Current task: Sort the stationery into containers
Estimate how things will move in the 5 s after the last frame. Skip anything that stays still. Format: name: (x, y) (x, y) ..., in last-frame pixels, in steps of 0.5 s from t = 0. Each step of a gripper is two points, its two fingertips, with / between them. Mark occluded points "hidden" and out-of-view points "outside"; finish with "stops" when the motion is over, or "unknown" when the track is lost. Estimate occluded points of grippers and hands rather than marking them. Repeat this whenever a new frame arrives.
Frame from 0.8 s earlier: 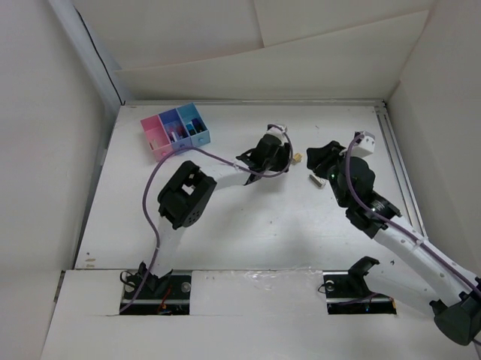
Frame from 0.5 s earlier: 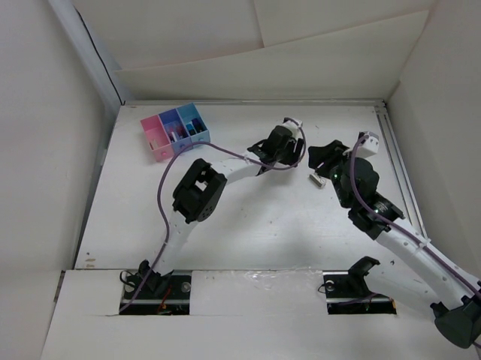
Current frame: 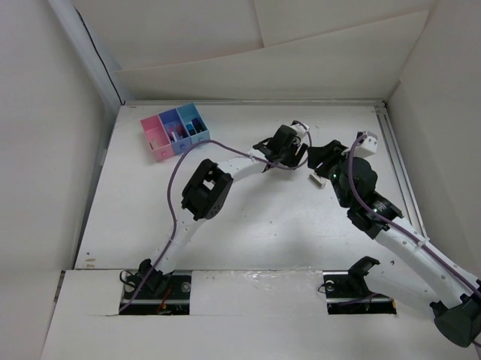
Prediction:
robot's left gripper: (284, 153)/(297, 162) (289, 155)/(295, 159) (278, 165)/(284, 168) (245, 164)/(252, 165) (189, 143)/(196, 140) (160, 144)/(166, 139) (154, 139)/(162, 132) (172, 135)/(182, 128) (285, 180)/(302, 184) (310, 187)/(329, 192) (314, 181)/(328, 184)
robot's right gripper: (310, 147)/(320, 151) (309, 148)/(318, 152) (309, 148)/(318, 152) (307, 149)/(316, 152) (304, 150)/(314, 153) (302, 151)/(311, 154) (301, 152)/(310, 155) (302, 152)/(310, 154) (316, 147)/(323, 150) (325, 142)/(338, 148) (323, 143)/(336, 148)

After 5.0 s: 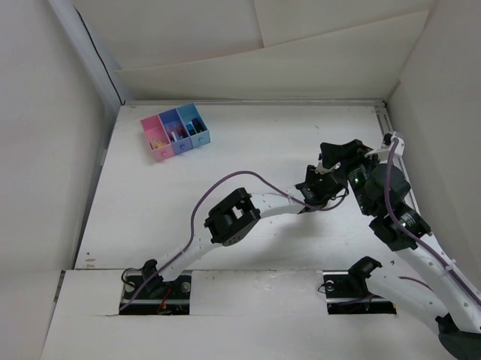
robot's left gripper: (314, 181)/(328, 184) (301, 177)/(316, 179) (301, 174)/(315, 176) (303, 172)/(311, 173) (275, 181)/(283, 183) (214, 136)/(222, 133) (159, 134)/(166, 129) (157, 132)/(163, 127) (147, 133)/(167, 118) (151, 141)/(173, 123) (159, 166)/(180, 154)
robot's right gripper: (323, 143)/(336, 148) (320, 144)/(333, 148) (315, 146)/(328, 150) (315, 146)/(328, 150) (315, 146)/(328, 150) (311, 151)/(324, 155) (297, 157)/(310, 159) (298, 156)/(310, 158) (298, 155)/(311, 157) (295, 154)/(316, 157) (291, 156)/(313, 159)

